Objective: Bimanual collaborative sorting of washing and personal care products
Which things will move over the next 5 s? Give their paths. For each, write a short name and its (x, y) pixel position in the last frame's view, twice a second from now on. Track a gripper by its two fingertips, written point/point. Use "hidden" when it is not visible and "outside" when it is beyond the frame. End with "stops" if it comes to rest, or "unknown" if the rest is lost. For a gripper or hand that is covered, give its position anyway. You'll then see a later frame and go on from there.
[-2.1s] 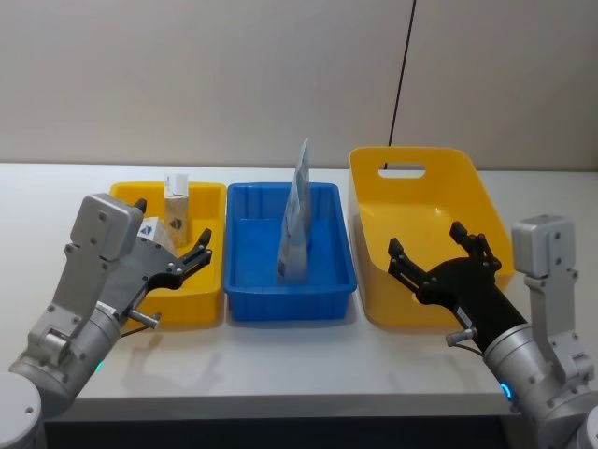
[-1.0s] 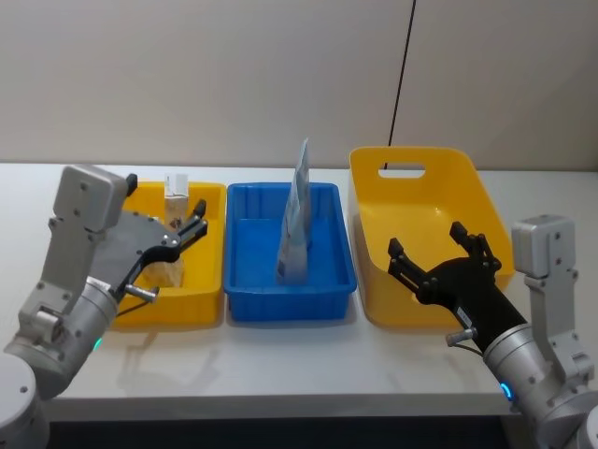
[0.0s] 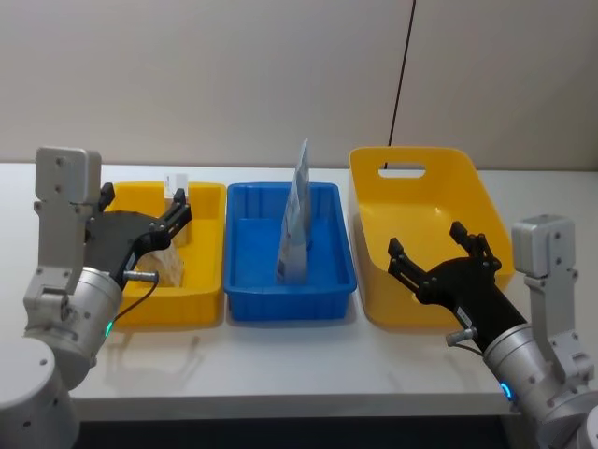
robot's left gripper: (111, 189)/(178, 196) (119, 209)/(184, 215) (123, 232)/(184, 238) (114, 243)/(173, 247) (112, 246)/(169, 247) (118, 242)/(173, 243) (122, 242)/(176, 243) (130, 242)/(182, 243) (131, 239)/(178, 242) (141, 242)/(165, 243) (137, 239)/(157, 240)

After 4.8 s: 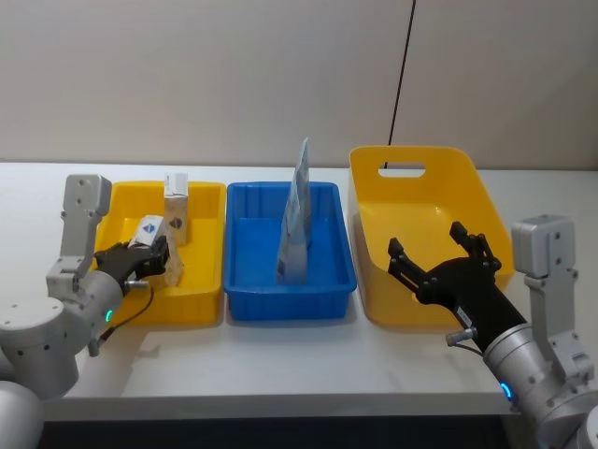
white marbled soap box: (156, 251) (143, 234) (133, 198) (124, 174) (119, 161) (131, 187) (143, 216) (155, 243) (166, 252) (179, 247) (187, 243)
robot's left gripper: (141, 242)/(160, 243) (127, 220)/(147, 222) (120, 175)/(141, 182) (111, 141)/(131, 153) (99, 131)/(116, 150) (112, 153)/(123, 176) (140, 189)/(145, 212) (152, 218)/(153, 240) (166, 223)/(168, 244) (180, 218)/(186, 239) (187, 213)/(194, 234)

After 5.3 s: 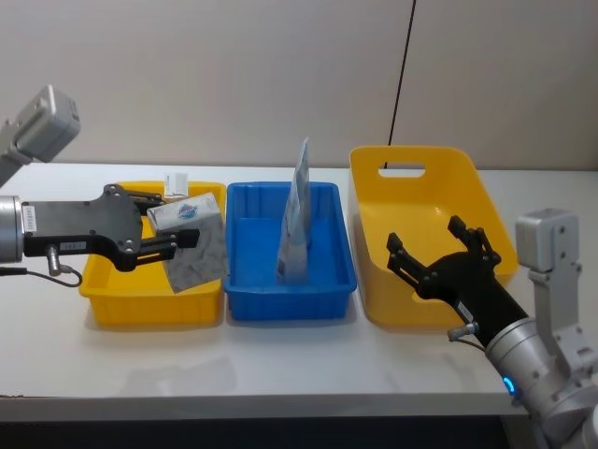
white marbled soap box: (190, 242) (191, 241) (191, 241) (191, 241) (197, 239) (213, 238) (230, 237) (245, 237) (258, 242) (262, 243) (263, 242)
robot's left gripper: (189, 213)/(196, 234) (190, 212)/(197, 233) (190, 212)/(197, 233) (190, 212)/(197, 233) (195, 207)/(202, 229) (214, 201)/(220, 224) (230, 200)/(235, 223) (247, 206)/(251, 230) (258, 211)/(262, 234) stops
robot's right gripper: (393, 235)/(453, 216) (382, 210)/(438, 186) (366, 208)/(412, 176) (347, 227)/(381, 184) (315, 245)/(337, 196) (297, 260)/(311, 208) (286, 265)/(298, 211) (271, 269)/(283, 213) (258, 277)/(269, 219) (250, 274)/(258, 230) (250, 266)/(254, 242)

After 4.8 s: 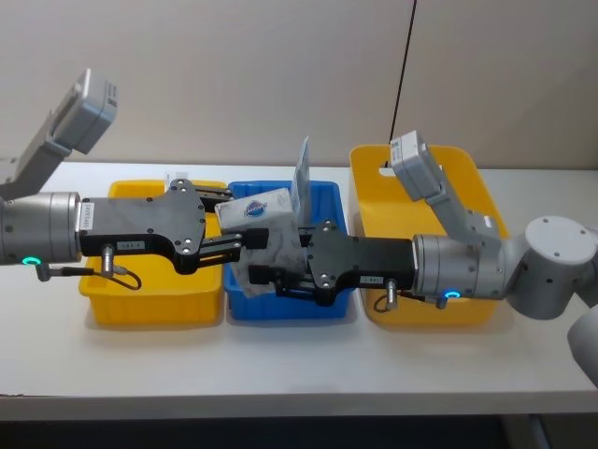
white marbled soap box: (263, 242) (263, 240) (267, 241) (314, 225) (360, 208) (401, 192) (423, 178) (444, 164) (464, 149) (462, 127) (432, 125)
robot's left gripper: (262, 212)/(266, 235) (263, 205)/(270, 244) (259, 195)/(270, 256) stops
robot's right gripper: (250, 267)/(255, 238) (250, 264)/(254, 241) (254, 265)/(258, 242) (294, 255)/(299, 233) (350, 230)/(358, 209) (386, 210)/(398, 192) (410, 194)/(426, 180) (432, 179)/(450, 167) (453, 162)/(474, 152) (448, 140)/(469, 134) (420, 139)/(440, 134)

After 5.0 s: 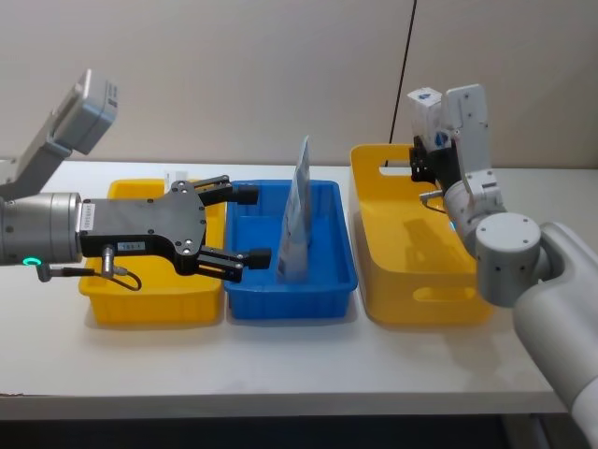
white marbled soap box: (432, 125) (422, 142) (425, 211) (441, 245) (439, 265) stops
robot's right gripper: (420, 139)/(440, 134) (411, 142)/(431, 138) (414, 140)/(447, 135) (409, 135)/(464, 127) (406, 131)/(463, 123) (401, 155)/(463, 147) (392, 189)/(457, 181) (366, 218)/(432, 208) (341, 229)/(404, 216) (318, 222)/(377, 202) (295, 224)/(349, 199)

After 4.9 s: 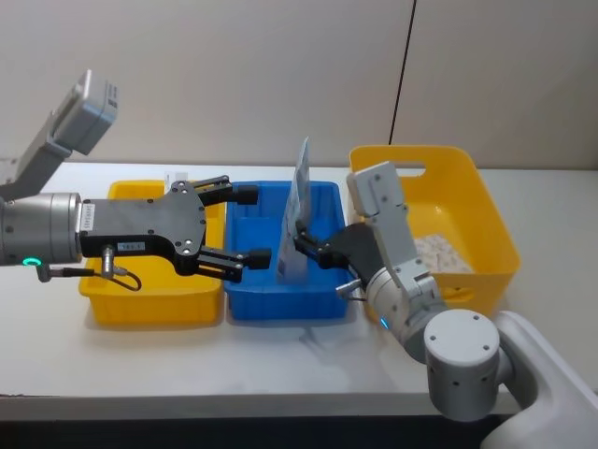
light blue stand-up pouch: (292, 234) (292, 234) (292, 234) (292, 234) (293, 234) (306, 232) (322, 223) (342, 188) (363, 153) (385, 129) (414, 149)
robot's right gripper: (300, 223)/(355, 199) (284, 228)/(335, 201) (272, 231)/(322, 205) (267, 228)/(315, 203) (276, 218)/(304, 205) (297, 210)/(303, 208) (321, 193)/(323, 192) (333, 160)/(335, 159) (354, 113)/(356, 112) (405, 76)/(408, 76) (439, 93)/(442, 93)

